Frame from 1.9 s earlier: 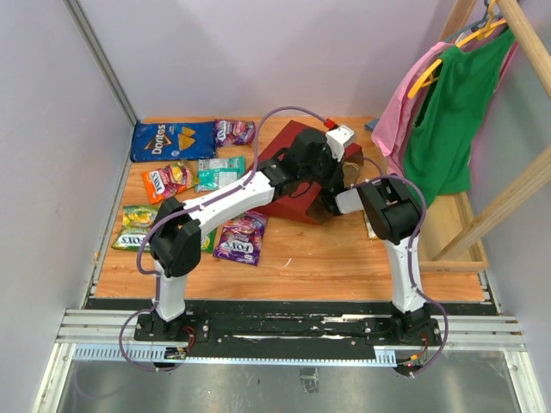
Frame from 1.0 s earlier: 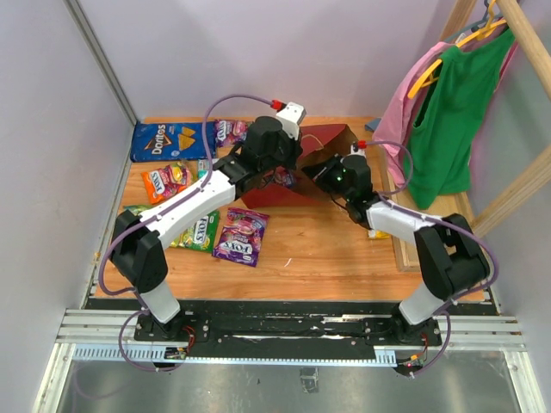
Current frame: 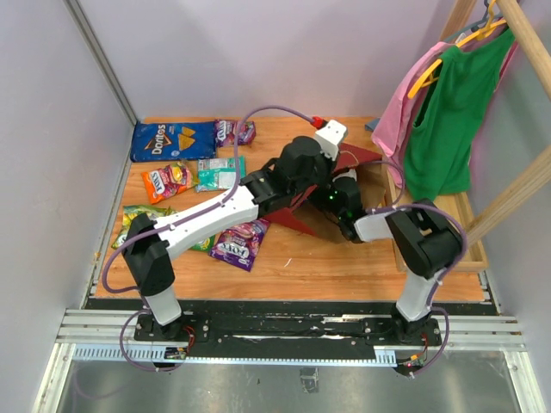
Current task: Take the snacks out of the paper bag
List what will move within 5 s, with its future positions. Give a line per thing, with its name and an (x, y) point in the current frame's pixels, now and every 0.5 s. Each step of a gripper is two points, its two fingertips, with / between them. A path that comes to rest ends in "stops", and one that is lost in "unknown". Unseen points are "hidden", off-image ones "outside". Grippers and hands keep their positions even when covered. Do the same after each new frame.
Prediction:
red paper bag: (323, 189) (323, 184) (313, 180) (298, 181) (297, 173) (307, 165) (309, 156) (312, 151) stops
purple Fox's candy packet: hidden hidden hidden hidden (325, 198) (349, 206) (317, 221) (285, 240) (278, 251) (285, 251) (287, 252)
robot's left gripper: (335, 162)/(335, 162) (333, 164)/(333, 164) (332, 167)/(332, 167) (321, 161)/(321, 161) (309, 154)/(309, 154) (308, 99)/(308, 99) (306, 113)/(306, 113) (311, 110)/(311, 110) (313, 112)/(313, 112) (311, 114)/(311, 114) (311, 116)/(311, 116)
robot's right gripper: (292, 182)/(303, 192) (289, 185)/(302, 198) (281, 187)/(287, 194) (296, 188)/(296, 188) (330, 188)/(331, 189) (352, 200)/(352, 200) (327, 221)/(327, 221) (290, 236)/(290, 236) (280, 246)/(294, 240) (297, 233)/(310, 229) (292, 245)/(293, 245)

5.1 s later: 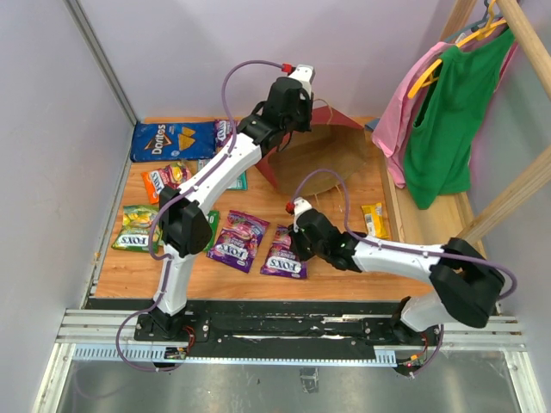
purple Fox's candy packet: (287, 252) (287, 252) (285, 252) (280, 251) (275, 250) (276, 252) (275, 251) (272, 244) stops
robot's left gripper: (310, 116)/(310, 116) (304, 120)/(304, 120) (313, 128)/(313, 128) (324, 145)/(324, 145) (327, 135)/(342, 153) (238, 118)/(266, 132) (238, 230)/(257, 226) (236, 226)/(255, 220) (238, 211)/(257, 206) (226, 203)/(248, 199) (226, 207)/(248, 204)
robot's right gripper: (291, 248)/(292, 248) (291, 247)/(291, 247) (289, 253)/(289, 253) (281, 251)/(282, 251) (275, 250)/(275, 249) (271, 235)/(272, 234) (277, 245)/(278, 244) (265, 230)/(269, 228) (364, 212)/(375, 215) (368, 224)/(375, 226) (374, 222)/(387, 224)

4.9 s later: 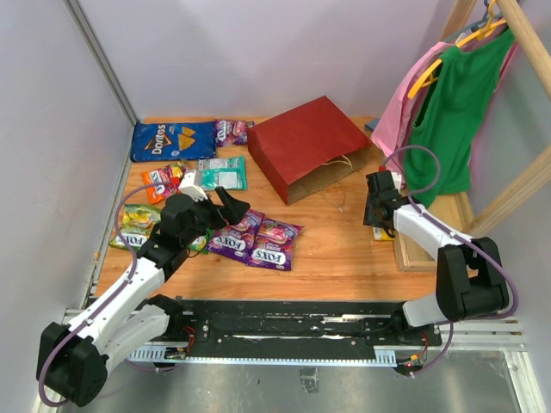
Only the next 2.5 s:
small yellow snack packet: (381, 223) (381, 225) (354, 229) (327, 233) stops
robot's left gripper: (226, 207)/(248, 203) (225, 210)/(248, 206) (224, 209)/(247, 206) (222, 206)/(245, 203) (218, 202)/(243, 200) (211, 192)/(238, 192)
robot's right gripper: (372, 221)/(386, 224) (375, 228)/(385, 229) (374, 226)/(376, 226) (323, 224)/(340, 222) (333, 199)/(365, 197) (344, 201)/(374, 201)

